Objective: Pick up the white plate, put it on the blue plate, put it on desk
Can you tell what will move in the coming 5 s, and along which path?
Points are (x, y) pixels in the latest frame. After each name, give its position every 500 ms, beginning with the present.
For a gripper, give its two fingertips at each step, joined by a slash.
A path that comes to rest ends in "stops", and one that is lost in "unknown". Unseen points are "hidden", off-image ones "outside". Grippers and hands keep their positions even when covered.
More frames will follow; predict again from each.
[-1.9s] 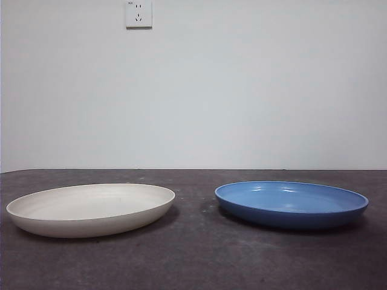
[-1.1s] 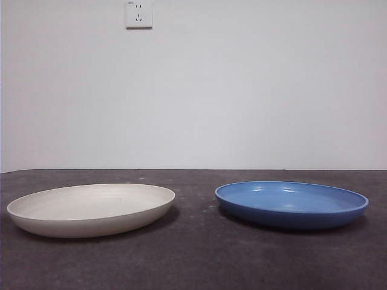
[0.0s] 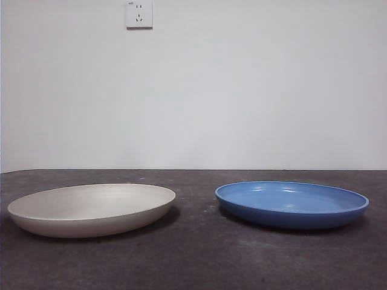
white plate: (91, 210) (91, 210) (91, 210) (91, 210) (91, 210) (91, 210) (95, 211) (105, 204) (132, 163) (190, 128) (243, 127)
left gripper: outside outside outside (3, 120)/(47, 104) (16, 165)/(61, 154) (23, 199)/(68, 192) (32, 208)/(59, 204) (48, 193)/(53, 192) (72, 154)/(77, 153) (127, 127)/(132, 125) (178, 126)/(182, 124)

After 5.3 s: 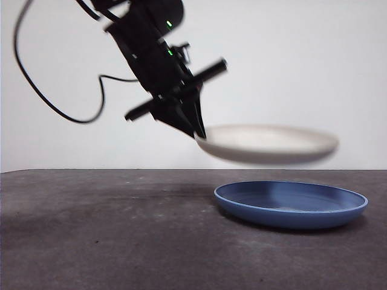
white plate: (267, 144) (289, 190) (288, 195) stops
left gripper: (200, 140)/(205, 138) (217, 180)/(222, 179) (215, 181)/(225, 180) (211, 177)/(246, 168) (197, 111)/(230, 97) (143, 16)/(174, 0) outside outside outside outside outside
right gripper: outside outside outside outside outside outside outside outside outside (366, 82)/(386, 93) (344, 162)/(386, 172)

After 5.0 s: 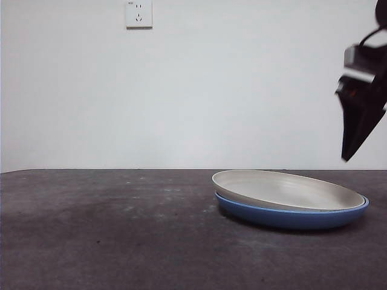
white plate: (288, 195) (288, 195) (289, 186) (290, 174) (268, 124) (202, 131) (184, 168) (178, 187) (177, 190) (177, 193) (177, 193)
blue plate: (291, 205) (291, 205) (293, 195) (294, 183) (271, 135) (205, 143) (186, 179) (181, 198) (180, 200) stops
right gripper: (345, 160)/(386, 170) (336, 195)/(372, 203) (340, 186)/(363, 191) (348, 165)/(355, 168) (328, 126)/(334, 128) (266, 135)/(272, 137) (247, 171)/(253, 174) (240, 191)/(246, 193) (233, 186)/(248, 192) (231, 145)/(258, 159) (266, 69)/(294, 91)

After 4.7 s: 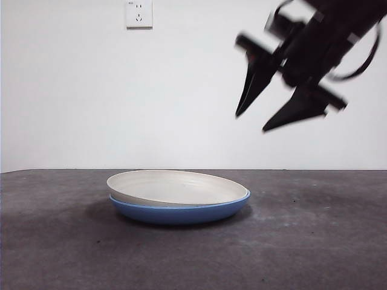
right gripper: (237, 116)/(264, 130) (285, 40)/(313, 66) (336, 2)/(362, 27) (338, 0)/(363, 27) (348, 5)/(358, 14) stops

